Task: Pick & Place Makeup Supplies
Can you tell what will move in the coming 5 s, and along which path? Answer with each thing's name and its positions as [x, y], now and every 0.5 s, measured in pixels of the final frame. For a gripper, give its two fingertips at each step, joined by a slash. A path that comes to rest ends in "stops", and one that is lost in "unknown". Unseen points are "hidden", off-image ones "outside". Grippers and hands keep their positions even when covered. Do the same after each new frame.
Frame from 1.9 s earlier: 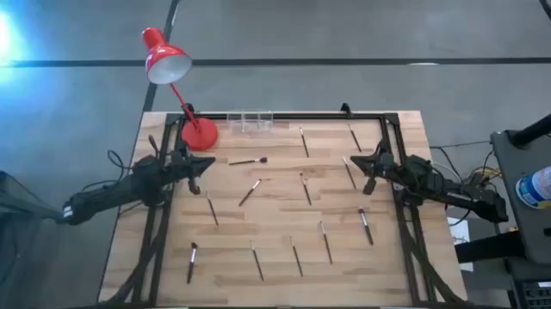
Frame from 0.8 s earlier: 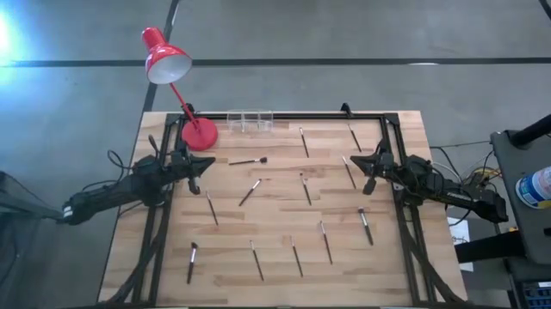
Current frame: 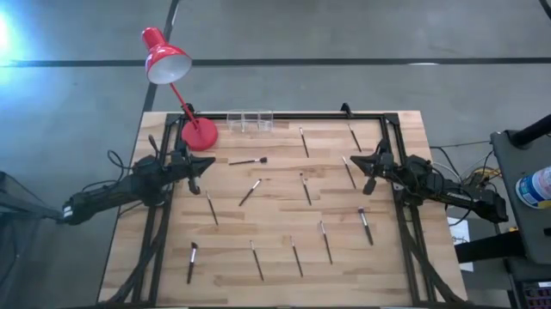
thin black makeup brush: [350, 173] [350, 173] [350, 173] [350, 173] [350, 173] [350, 173] [350, 173] [350, 173] [353, 171] [348, 163] [343, 154]
robot's right gripper: [350, 158]/[350, 158] [350, 158]/[350, 158] [356, 151]/[356, 151] [346, 153]/[346, 153] [344, 162]/[344, 162] [347, 160]/[350, 158] [341, 161]/[345, 159] [340, 159]/[343, 158] [341, 157]/[341, 157] [337, 148]/[338, 148] [331, 142]/[331, 142]

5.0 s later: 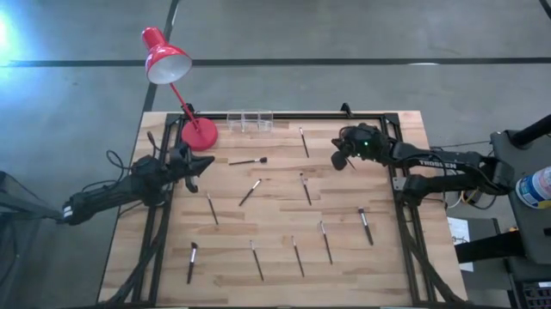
thin black makeup brush: [343, 154] [330, 161] [315, 169] [301, 177] [288, 180] [280, 182] [280, 182] [280, 182] [279, 182] [278, 179] [273, 162]
robot's left gripper: [217, 161]/[217, 161] [226, 173]/[226, 173] [252, 183]/[252, 183] [286, 186]/[286, 186] [287, 182]/[287, 187] [287, 180]/[287, 184] [285, 179]/[285, 183] [276, 179]/[276, 186] [277, 178]/[277, 184] [282, 177]/[282, 182] [272, 152]/[272, 153]
robot's right gripper: [331, 142]/[331, 142] [320, 153]/[320, 153] [318, 168]/[318, 168] [299, 173]/[299, 173] [281, 175]/[281, 175] [276, 177]/[276, 177] [276, 177]/[276, 177] [276, 177]/[276, 177] [276, 177]/[276, 177] [276, 177]/[276, 177] [281, 172]/[282, 166]

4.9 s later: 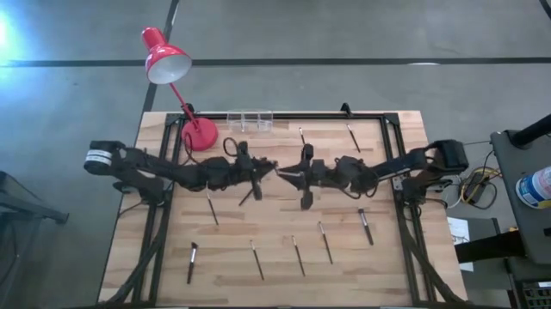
thin black makeup brush: [276, 167] [259, 142] [241, 117] [233, 107] [234, 111] [235, 114] stops
robot's left gripper: [276, 161]/[276, 161] [253, 116]/[253, 116] [238, 99]/[239, 100] [237, 98]/[237, 98] [235, 103]/[236, 103] [234, 105]/[235, 105] [235, 106]/[237, 107] [238, 110]/[239, 111] [257, 147]/[257, 147] [255, 183]/[255, 183] [256, 178]/[258, 181]
robot's right gripper: [279, 173]/[279, 169] [296, 166]/[296, 165] [300, 165]/[300, 165] [300, 165]/[300, 165] [300, 165]/[300, 165] [300, 165]/[300, 165] [300, 165]/[300, 165] [300, 165]/[300, 165] [302, 167]/[302, 167] [310, 175]/[310, 175] [313, 176]/[313, 176]

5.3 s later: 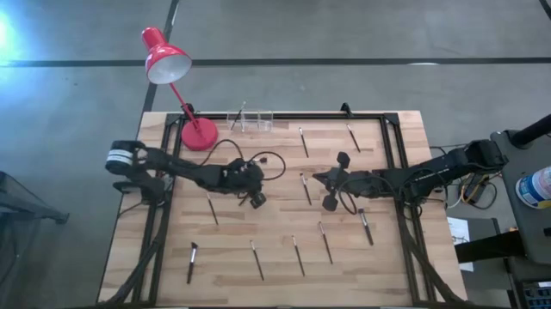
makeup brush with silver ferrule: [250, 192] [250, 187] [251, 182] [250, 173] [242, 146] [234, 120] [234, 107] [238, 104] [239, 106] [239, 113] [239, 118]
robot's left gripper: [259, 179]/[262, 185] [259, 176]/[263, 181] [259, 178]/[260, 180] [260, 159]/[260, 159] [243, 133]/[243, 133] [235, 104]/[235, 104] [231, 97]/[231, 97] [241, 93]/[241, 93] [241, 95]/[241, 95] [239, 100]/[240, 100] [240, 101]/[242, 102]

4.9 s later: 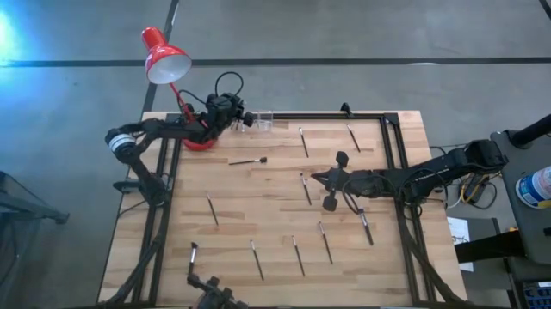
robot's left gripper: [240, 100]/[243, 101] [241, 126]/[241, 126] [239, 171]/[239, 171] [215, 188]/[215, 189] [201, 197]/[205, 198] [204, 192]/[209, 193] [206, 192]/[211, 194] [211, 193]/[211, 194] [214, 194]/[215, 194] stops

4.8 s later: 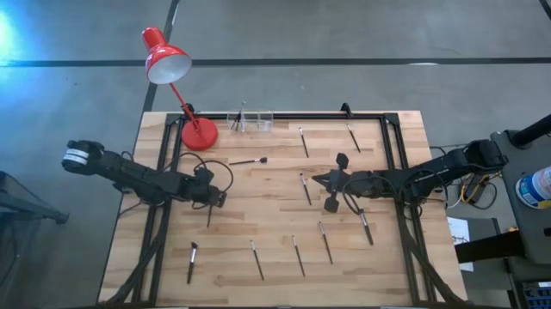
thin black makeup brush: [210, 210] [224, 199] [240, 178] [238, 138] [238, 114] [238, 106] [238, 110] [238, 115] stops
robot's left gripper: [213, 191]/[214, 192] [226, 185]/[226, 185] [244, 165]/[244, 165] [239, 127]/[239, 127] [239, 104]/[239, 104] [238, 92]/[238, 92] [238, 94]/[238, 94] [236, 100]/[236, 100] [236, 103]/[237, 104] [239, 110]/[241, 112] [255, 152]/[255, 152]

